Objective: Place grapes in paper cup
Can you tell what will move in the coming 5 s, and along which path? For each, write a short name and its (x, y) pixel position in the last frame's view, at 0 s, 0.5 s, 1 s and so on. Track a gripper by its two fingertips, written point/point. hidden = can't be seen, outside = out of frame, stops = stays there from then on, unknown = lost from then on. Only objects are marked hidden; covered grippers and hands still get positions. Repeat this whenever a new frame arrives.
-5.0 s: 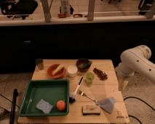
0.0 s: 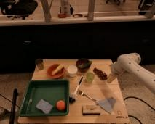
bunch of dark red grapes: (101, 74) (101, 74) (101, 74) (101, 74) (101, 74) (101, 74) (101, 73) (102, 72) (103, 71) (104, 69) (106, 68)
robot's right gripper: (107, 80)/(108, 66) (105, 81)/(107, 67) (105, 82)/(106, 68) (104, 82)/(106, 69) (103, 83)/(105, 70) (102, 81)/(103, 68) (100, 80)/(101, 71) (100, 77)/(100, 75) (103, 74)/(103, 74) (106, 70)/(106, 69) (107, 67)/(107, 66)

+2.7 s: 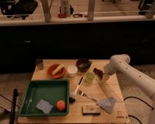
bunch of dark red grapes: (101, 74) (102, 73) (103, 71) (104, 70) (105, 69) (105, 68) (103, 67) (101, 67) (100, 66) (98, 66) (96, 65)
robot's right gripper: (101, 80)/(102, 68) (100, 80)/(100, 73) (100, 77)/(100, 76) (105, 72)/(105, 71) (106, 68)/(107, 67) (106, 65)/(106, 65) (106, 64)/(106, 63) (104, 63)/(104, 62) (102, 62)/(102, 62) (100, 62)/(100, 61) (99, 62)/(99, 61)

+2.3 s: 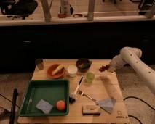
bunch of dark red grapes: (106, 68) (104, 68) (102, 67) (100, 67) (99, 66) (97, 65) (95, 65) (93, 64) (92, 64) (90, 63) (88, 63)
robot's right gripper: (107, 67)/(107, 66) (106, 64)/(106, 64) (105, 63)/(105, 62) (102, 62)/(102, 62) (101, 62)/(101, 61) (99, 62)/(99, 61) (98, 62)/(98, 61) (96, 62)/(96, 61) (95, 62)/(94, 61) (93, 62)/(92, 61) (90, 61)/(90, 61)

